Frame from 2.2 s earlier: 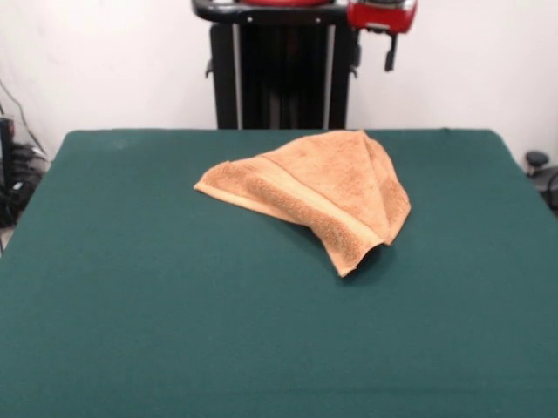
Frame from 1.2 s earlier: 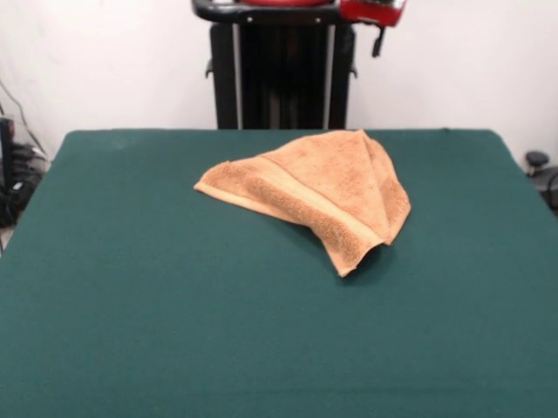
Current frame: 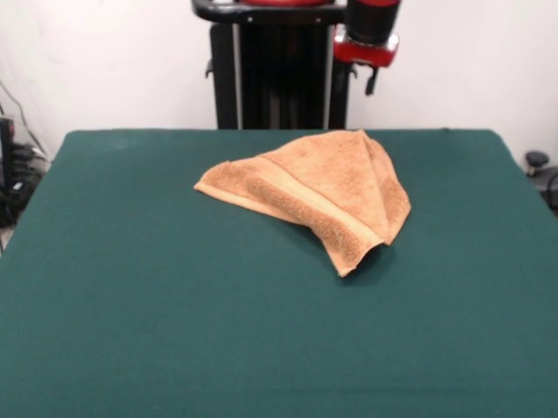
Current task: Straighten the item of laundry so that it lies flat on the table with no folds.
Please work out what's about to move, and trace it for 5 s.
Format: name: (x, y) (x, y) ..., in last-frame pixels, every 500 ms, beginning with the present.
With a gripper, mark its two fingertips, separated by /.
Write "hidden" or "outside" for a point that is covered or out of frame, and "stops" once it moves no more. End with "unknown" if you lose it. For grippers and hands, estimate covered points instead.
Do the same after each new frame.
robot gripper: (337, 90)/(369, 95) (335, 113)/(367, 119) (332, 137)/(366, 143) (332, 151)/(367, 157) (334, 155)/(367, 161) (342, 157)/(365, 160) (352, 158)/(363, 159) (351, 153)/(361, 155) (343, 124)/(352, 126) (335, 99)/(344, 101) (330, 96)/(339, 98)

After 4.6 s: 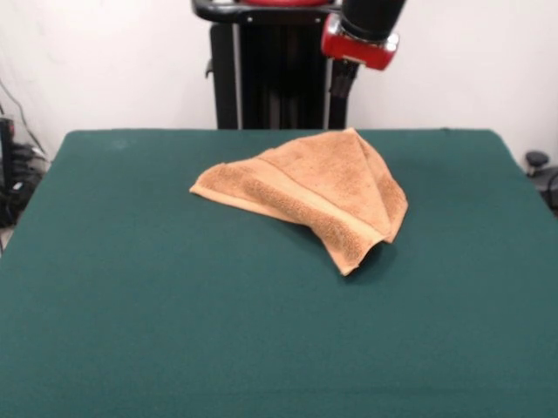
orange towel: (317, 189) (317, 189) (317, 189) (317, 189) (317, 189) (317, 189) (319, 188) (321, 187) (321, 187) (321, 187) (328, 182)
robot gripper: (334, 95)/(343, 97) (330, 96)/(338, 98) (320, 94)/(349, 102) (328, 105)/(361, 114) (333, 128)/(365, 136) (332, 139)/(364, 147) (344, 141)/(363, 146) (351, 143)/(363, 145) (351, 141)/(362, 144) (351, 140)/(362, 144) (363, 126)/(376, 129)

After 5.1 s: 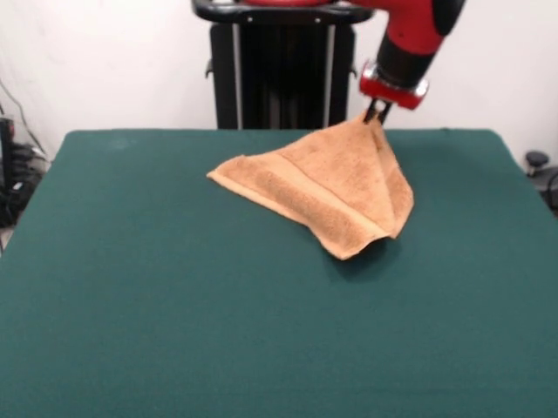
orange towel: (330, 181) (357, 165) (365, 160) (374, 154) (387, 143) (393, 138) (397, 135) (398, 135) (411, 133) (434, 129) (447, 132)
robot gripper: (366, 122)/(379, 125) (397, 72)/(410, 76) (408, 62)/(422, 66) (420, 50)/(434, 55) (432, 27)/(447, 31) (440, 18)/(454, 23) (444, 15)/(459, 20) (446, 15)/(461, 21) (465, 14)/(480, 20) (497, 10)/(513, 17) (525, 16)/(540, 24)

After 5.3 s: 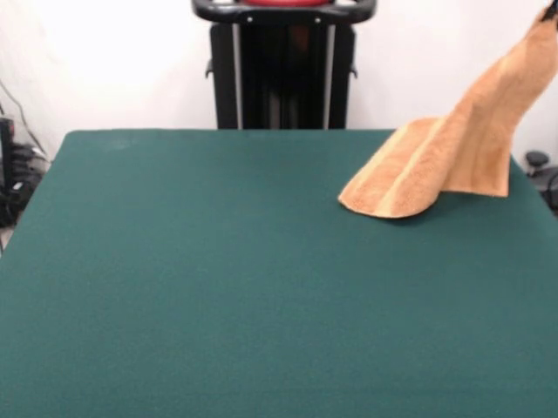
orange towel: (454, 133) (457, 137) (429, 124) (338, 116) (227, 113) (211, 103) (237, 98) (336, 105) (404, 98) (360, 111) (281, 119)

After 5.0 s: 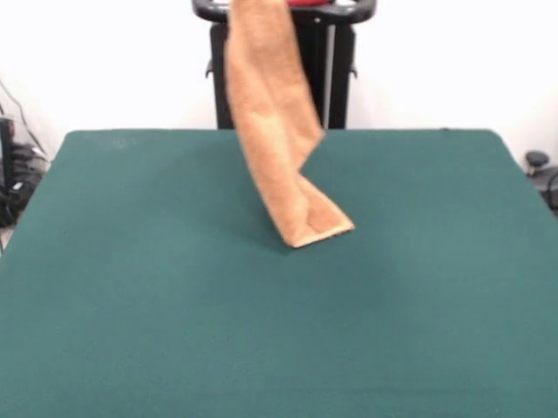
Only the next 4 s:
orange towel: (281, 119) (217, 116) (186, 114) (137, 118) (84, 122) (42, 120) (10, 120) (3, 104) (12, 92)

